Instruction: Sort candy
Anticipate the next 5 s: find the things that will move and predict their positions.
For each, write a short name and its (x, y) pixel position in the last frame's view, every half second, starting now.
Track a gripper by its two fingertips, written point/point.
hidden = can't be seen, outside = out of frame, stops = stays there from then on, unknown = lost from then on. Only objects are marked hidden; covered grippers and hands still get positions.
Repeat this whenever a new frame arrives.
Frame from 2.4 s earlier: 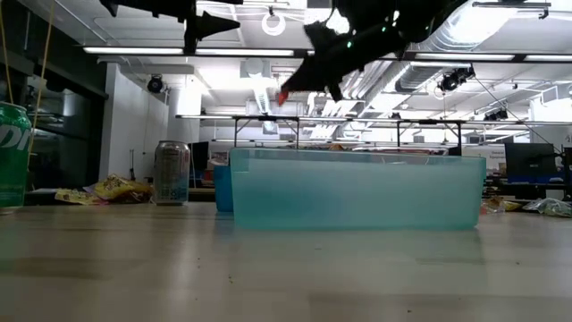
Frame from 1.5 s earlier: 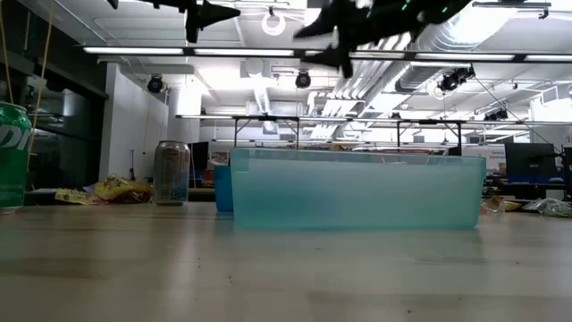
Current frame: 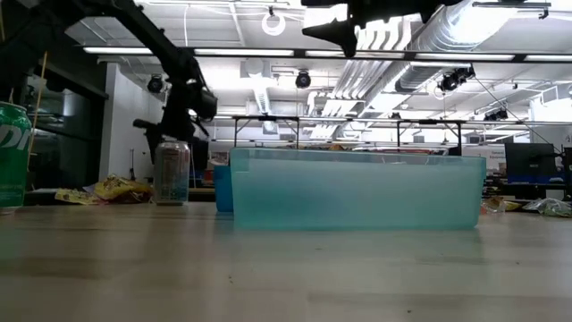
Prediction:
green wrapped candy: hidden hidden hidden (197, 127) (230, 77) (259, 51) (262, 69) hidden hidden hidden hidden
robot's left gripper: (155, 162)/(167, 167) (149, 177)/(161, 183) (149, 186)/(158, 190) (172, 161)/(172, 161) (244, 52)/(244, 52) (256, 34)/(256, 34) (262, 50)/(262, 50) (255, 81)/(258, 74) (260, 14)/outside (260, 9)/outside (260, 18)/outside
robot's right gripper: (302, 5)/(303, 31) (303, 16)/(306, 41) (302, 20)/(306, 44) (302, 19)/(306, 44) (301, 16)/(305, 40) (301, 12)/(304, 37) (301, 10)/(304, 35) (301, 10)/(304, 35) outside/(322, 19) (375, 71)/(395, 77) (434, 133)/(461, 138)

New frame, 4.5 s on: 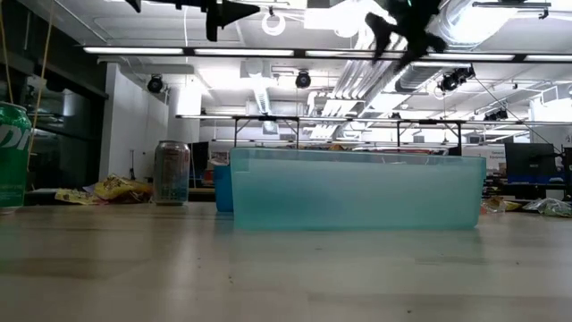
pale candy in clear wrapper: (494, 206) (494, 206) (494, 206) (494, 206) (494, 206) (496, 206) (462, 161) (419, 106) (359, 57) (303, 57) (285, 87)
robot's left gripper: (260, 9)/outside (260, 18)/outside (260, 19)/outside (260, 20)/outside (260, 20)/outside (260, 20)/outside (260, 20)/outside (259, 23)/(263, 1) (259, 21)/outside (260, 16)/outside (260, 16)/outside
robot's right gripper: (375, 71)/(395, 77) (434, 133)/(461, 138) (458, 166)/(487, 177) (471, 187)/(502, 198) (477, 205)/(510, 214) (499, 210)/(500, 211) (475, 177)/(476, 177) (436, 110)/(436, 110) (356, 56)/(356, 56) (302, 63)/(302, 64) (287, 95)/(292, 100)

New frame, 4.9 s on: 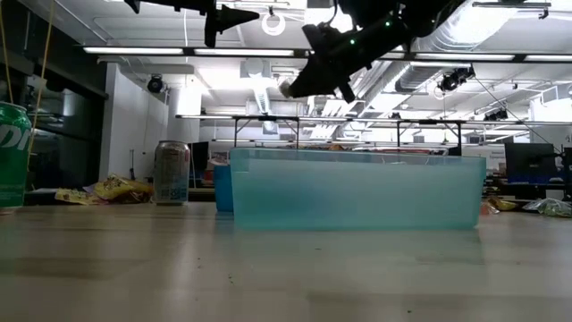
red and white wrapped candy: hidden hidden hidden hidden hidden hidden hidden hidden hidden (438, 134) (365, 47)
robot's right gripper: (289, 92)/(292, 96) (286, 80)/(296, 94) (339, 25)/(344, 44) (367, 45)/(376, 58) (456, 116)/(482, 118) (463, 173)/(491, 180) (461, 192)/(485, 204) (471, 206)/(482, 211) (471, 199)/(472, 199) (448, 132)/(448, 132) (371, 52)/(371, 52)

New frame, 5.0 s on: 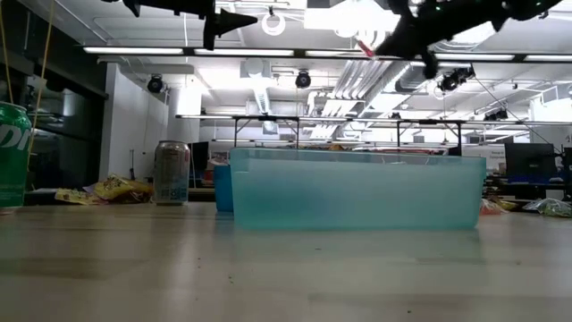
red and white wrapped candy: (365, 47) (315, 54) (293, 68) (296, 97) hidden hidden hidden hidden hidden hidden hidden
silver Diet Coke can: (172, 173) (172, 173) (172, 173) (172, 173) (172, 173) (172, 173) (172, 173) (164, 171) (156, 170) (150, 169) (148, 169)
robot's left gripper: (258, 21)/outside (257, 22)/outside (257, 22)/outside (257, 22)/(261, 0) (257, 22)/(261, 0) (244, 39)/(253, 20) (181, 126)/(195, 123) (177, 161)/(178, 161) (178, 162)/(178, 162) (181, 156)/(181, 156) (170, 152)/(170, 152)
robot's right gripper: (371, 52)/(371, 52) (319, 61)/(319, 61) (297, 71)/(297, 71) (296, 70)/(298, 72) (290, 53)/(300, 66) (322, 43)/(332, 55) (329, 59)/(340, 70) (330, 60)/(341, 72) (332, 65)/(344, 76) (333, 66)/(345, 77) (336, 70)/(348, 80)

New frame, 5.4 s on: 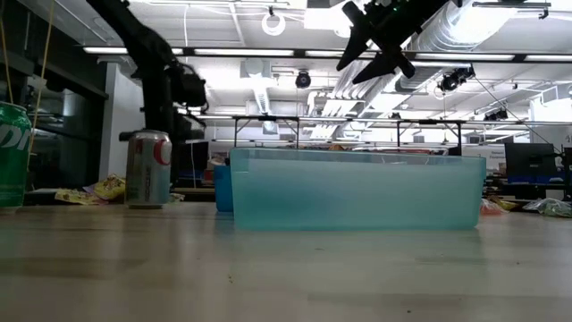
green ring candy in wrapper: (175, 198) (175, 198) (178, 189) (200, 153) (244, 99) (268, 74) (263, 86) hidden hidden hidden hidden
robot's left gripper: (160, 175)/(169, 175) (160, 190)/(174, 190) (162, 204)/(174, 204) (205, 124)/(206, 124) (265, 62)/(265, 62) (268, 74)/(268, 74) (266, 80)/(270, 75) (256, 43)/(264, 22) (239, 31)/(246, 9) (243, 31)/(250, 7) (244, 30)/(249, 7)
robot's right gripper: (338, 71)/(353, 83) (341, 71)/(357, 84) (341, 71)/(357, 84) (346, 86)/(362, 96) (354, 41)/(365, 53) (362, 39)/(373, 51) (362, 38)/(373, 51) (384, 48)/(399, 59) (471, 104)/(498, 105) (460, 172)/(487, 180) (475, 195)/(503, 205)

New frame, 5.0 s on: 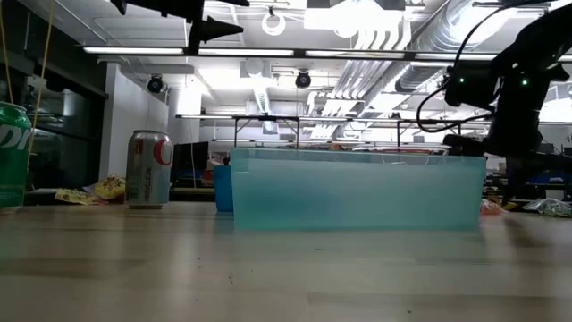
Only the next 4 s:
orange wrapped candy: (490, 207) (490, 202) (490, 190) (423, 115) (356, 40) (338, 20) hidden hidden hidden
robot's right gripper: (475, 195)/(503, 205) (490, 211)/(515, 219) (484, 189)/(485, 189) (419, 70)/(419, 70) (348, 30)/(348, 30) (335, 22)/(335, 22) (296, 50)/(297, 50) (272, 121)/(278, 128) (295, 109)/(305, 117)

